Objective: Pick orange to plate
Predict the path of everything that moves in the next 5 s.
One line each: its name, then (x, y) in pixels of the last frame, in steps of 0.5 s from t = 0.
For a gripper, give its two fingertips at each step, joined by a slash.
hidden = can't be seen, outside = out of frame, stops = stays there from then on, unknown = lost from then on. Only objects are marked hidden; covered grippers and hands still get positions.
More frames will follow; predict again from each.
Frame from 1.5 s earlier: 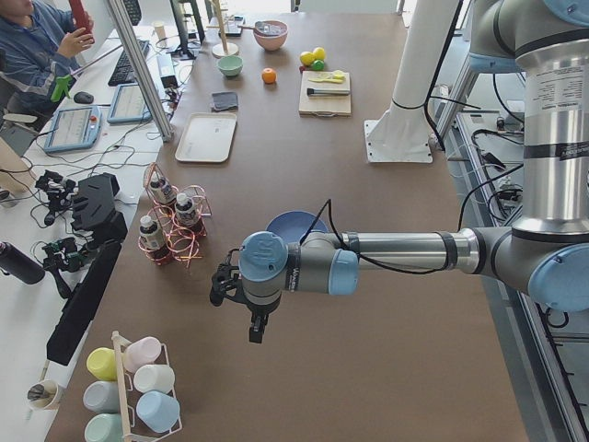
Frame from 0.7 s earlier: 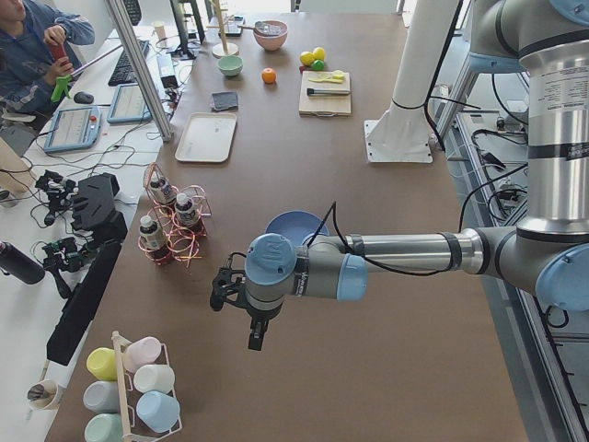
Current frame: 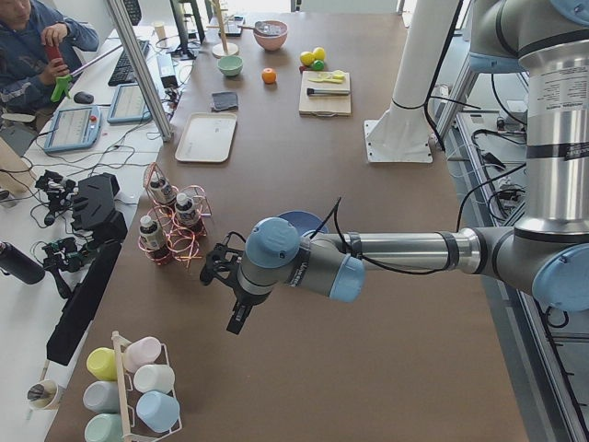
blue plate: (297, 236) (297, 236) (297, 236) (297, 236) (297, 236) (297, 235) (298, 235) (298, 234) (285, 211) (271, 184) (274, 168)
robot's left gripper: (235, 324)/(250, 291) (223, 312)/(241, 281) (235, 291)/(250, 264) (264, 287)/(272, 261) (275, 278)/(281, 253) (278, 273)/(283, 253) (281, 267)/(283, 258) (281, 265)/(283, 260) (280, 255)/(280, 254) (260, 211)/(260, 211) (254, 171)/(254, 170)
robot's right gripper: (296, 12)/(295, 4) (293, 12)/(291, 5) (289, 17)/(286, 12) (290, 23)/(288, 18) stops

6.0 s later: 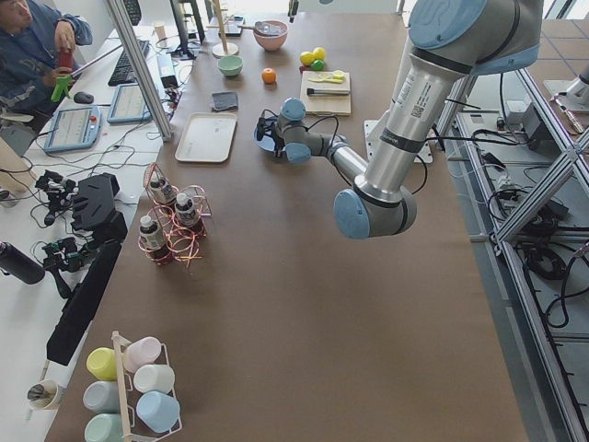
orange: (269, 75) (269, 75) (269, 75) (269, 75) (269, 75) (269, 75) (269, 75) (268, 77) (267, 78) (266, 79) (272, 94)
robot's left gripper: (276, 154)/(276, 154) (275, 156)/(275, 155) (270, 163)/(272, 147) (256, 187)/(263, 166) (246, 236)/(258, 212) (258, 301)/(269, 273) (262, 309)/(271, 280) (263, 307)/(273, 279) (263, 306)/(272, 278) (265, 309)/(274, 280) (270, 310)/(279, 281)
robot's right gripper: (289, 24)/(287, 18) (289, 24)/(287, 19) (279, 33)/(279, 27) (267, 47)/(268, 38) (262, 63)/(262, 52) (262, 69)/(262, 59) (265, 76)/(265, 66) (265, 81)/(264, 71) (266, 83)/(266, 75) (263, 84)/(265, 77) (270, 108)/(274, 100)

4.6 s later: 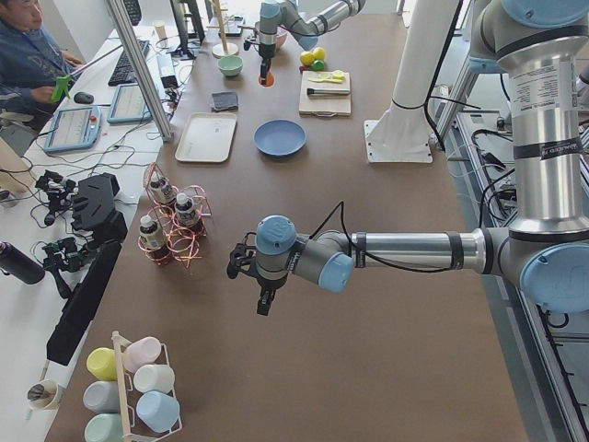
orange: (266, 79) (273, 96) (280, 113) (287, 130) (285, 133) (282, 136) stops
robot's left gripper: (265, 309)/(275, 280) (271, 310)/(280, 281) (274, 312)/(282, 282) (276, 313)/(284, 283) (278, 314)/(286, 285) (279, 315)/(287, 285) (279, 316)/(287, 286) (281, 316)/(289, 286) (282, 314)/(289, 283) (283, 320)/(290, 288) (275, 327)/(283, 294)
robot's right gripper: (263, 85)/(265, 78) (271, 113)/(275, 104) (277, 132)/(281, 122) (283, 138)/(286, 128) (273, 139)/(278, 129) (275, 142)/(279, 132) (271, 140)/(276, 127) (254, 100)/(258, 89) (268, 50)/(267, 40) (283, 20)/(279, 11) (296, 8)/outside

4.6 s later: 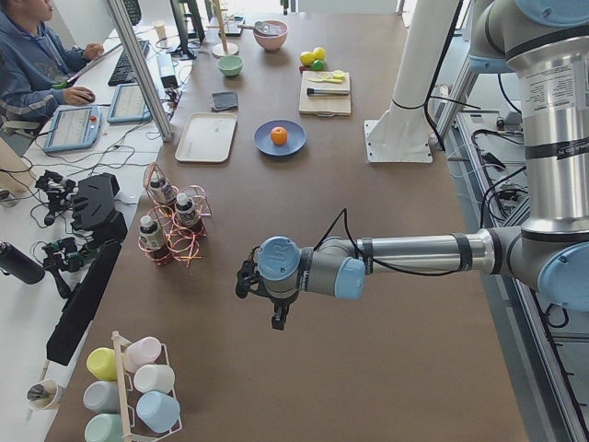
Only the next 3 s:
robot's left gripper: (281, 321)/(289, 289) (274, 329)/(283, 296) (271, 337)/(280, 304) stops
robot's right gripper: (284, 16)/(281, 7) (298, 8)/(295, 0) stops

